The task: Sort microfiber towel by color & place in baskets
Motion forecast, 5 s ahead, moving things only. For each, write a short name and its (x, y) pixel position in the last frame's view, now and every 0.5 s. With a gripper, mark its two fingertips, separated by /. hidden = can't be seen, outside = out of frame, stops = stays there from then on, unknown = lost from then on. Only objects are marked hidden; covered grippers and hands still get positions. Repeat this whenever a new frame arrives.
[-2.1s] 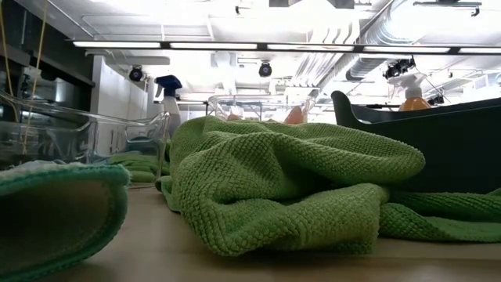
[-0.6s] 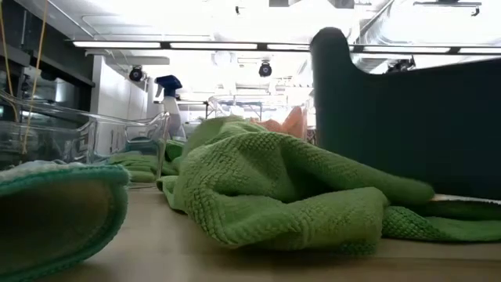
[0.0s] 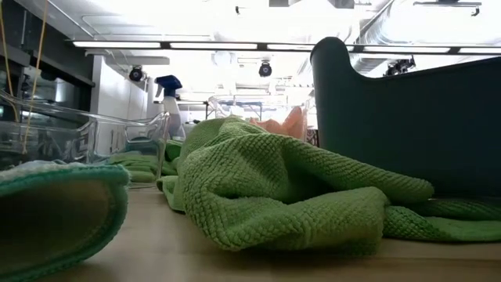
orange microfiber towel: hidden (272, 12) (265, 18) (259, 30) (252, 60) (251, 88) (266, 106) (258, 131) (258, 142) stops
right gripper: outside outside outside outside outside (258, 45)/(262, 48) (279, 79)/(284, 82) (254, 118)/(259, 120) (253, 140)/(260, 142) (250, 121)/(262, 124) (262, 97)/(282, 100)

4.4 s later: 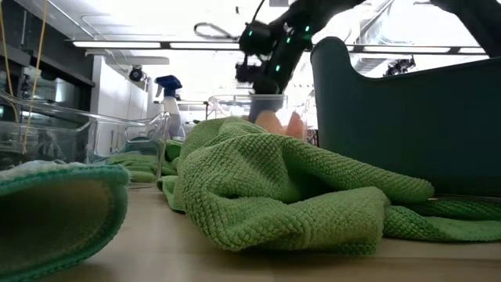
dark gray-green basket: (413, 129) (413, 129) (413, 129) (419, 132) (446, 135) (466, 133) stops
textured green microfiber towel: (299, 189) (299, 189) (299, 189) (299, 189) (299, 189) (299, 189) (299, 189) (305, 185) (314, 178) (302, 112) (351, 25)
right gripper: (248, 126)/(258, 129) (260, 102)/(278, 105) (271, 77)/(299, 81) (297, 76)/(325, 79) (360, 98)/(374, 99) (340, 52)/(365, 59) (281, 42)/(324, 45) (274, 76)/(313, 74) (289, 107)/(311, 106) (297, 125)/(310, 126) outside

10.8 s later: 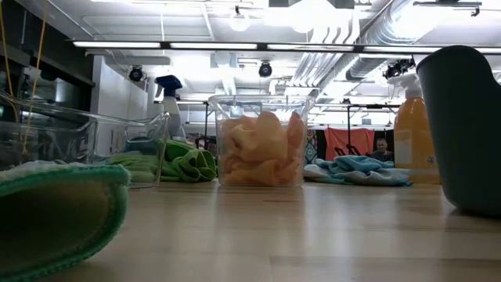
green microfiber towel: (175, 161) (175, 161) (175, 161) (175, 161) (175, 161) (175, 161) (175, 161) (175, 161) (175, 152) (189, 72) (203, 14)
left gripper: outside outside outside outside outside outside (150, 127)/(166, 120) (158, 145)/(171, 142) (168, 126)/(177, 123) (177, 29)/(181, 26) outside

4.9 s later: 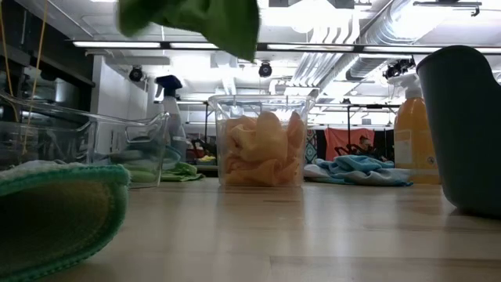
green microfiber towel: (197, 14) (225, 12) (222, 11) (220, 10) (219, 8) (294, 10) (418, 13) (485, 31) hidden hidden hidden

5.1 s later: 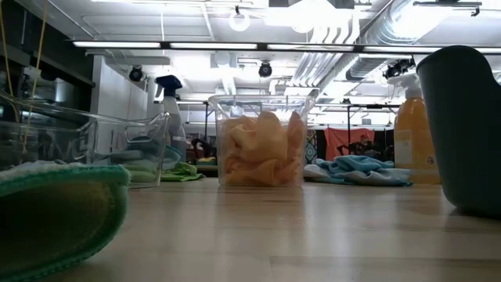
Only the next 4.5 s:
white cloth with teal trim: (56, 218) (56, 218) (56, 218) (56, 218) (56, 218) (56, 218) (56, 218) (52, 204) (33, 137) (13, 70)

